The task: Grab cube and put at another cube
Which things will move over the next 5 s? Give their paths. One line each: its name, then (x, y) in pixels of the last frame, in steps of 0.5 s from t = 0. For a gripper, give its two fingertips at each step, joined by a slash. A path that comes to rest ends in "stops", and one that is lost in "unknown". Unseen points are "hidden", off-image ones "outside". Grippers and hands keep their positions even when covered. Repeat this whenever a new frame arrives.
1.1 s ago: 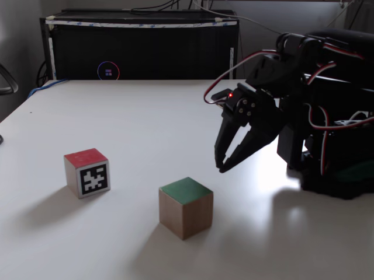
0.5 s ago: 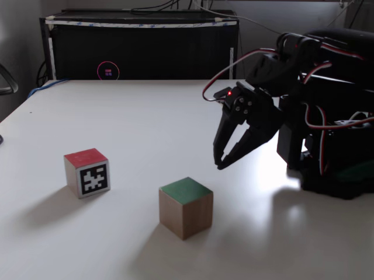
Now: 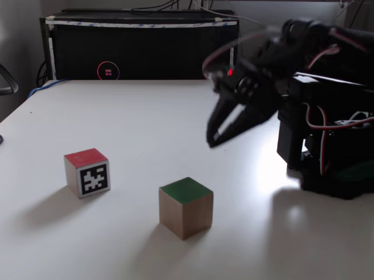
wooden cube with green top: (186, 208) (186, 208) (186, 208) (186, 208) (186, 208) (186, 208) (181, 201) (157, 165) (132, 130) (110, 118) (93, 123)
black robot gripper: (209, 142)/(212, 147) (187, 102)/(202, 110) (172, 138)/(203, 135) (178, 184)/(214, 167) (181, 198)/(218, 178) (168, 214)/(205, 193) (160, 227)/(197, 202) (131, 187)/(174, 170) (102, 147)/(151, 138) (80, 132)/(129, 130) (65, 136)/(110, 138)

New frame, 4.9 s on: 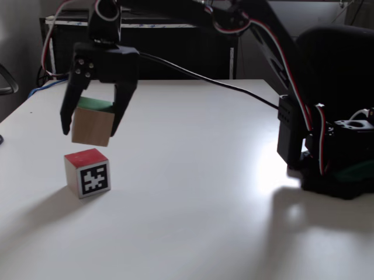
wooden cube with green top: (93, 121) (89, 129) (89, 135) (89, 135) (87, 138) (85, 140) stops
black robot gripper: (66, 134)/(111, 136) (63, 143)/(107, 145) (63, 149)/(108, 149) (62, 149)/(107, 149) (59, 132)/(109, 137) (56, 115)/(112, 125) (122, 81)/(156, 94) (192, 62)/(201, 76) (201, 126)/(205, 134) (207, 154)/(209, 160) (212, 159)/(214, 164)

